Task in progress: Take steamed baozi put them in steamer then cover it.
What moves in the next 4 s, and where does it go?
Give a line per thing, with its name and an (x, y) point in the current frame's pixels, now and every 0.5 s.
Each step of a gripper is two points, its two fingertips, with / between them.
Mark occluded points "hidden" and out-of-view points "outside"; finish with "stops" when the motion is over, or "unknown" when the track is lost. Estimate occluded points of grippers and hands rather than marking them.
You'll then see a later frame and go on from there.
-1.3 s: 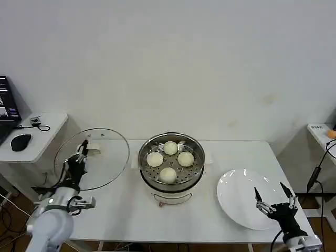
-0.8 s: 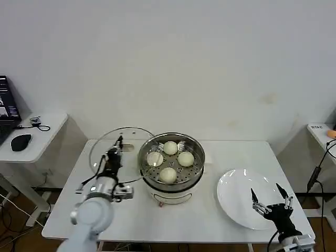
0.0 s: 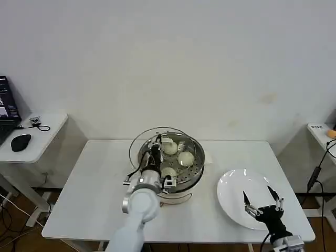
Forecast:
glass lid with white handle: (163, 153) (170, 157) stops
robot's left gripper: (163, 137)/(163, 137) (171, 141)/(171, 141) (174, 142)/(174, 142) (175, 143)/(175, 143) (174, 136)/(175, 150) (173, 140)/(175, 154) (138, 149)/(149, 162) (85, 168)/(108, 172) (68, 189)/(92, 189)
robot's right gripper: (246, 189)/(267, 184) (244, 190)/(264, 185) (242, 191)/(263, 186) (241, 191)/(261, 187) (240, 192)/(260, 187) (240, 193)/(260, 188) (238, 195)/(259, 190) (240, 200)/(260, 195) (235, 204)/(254, 198)

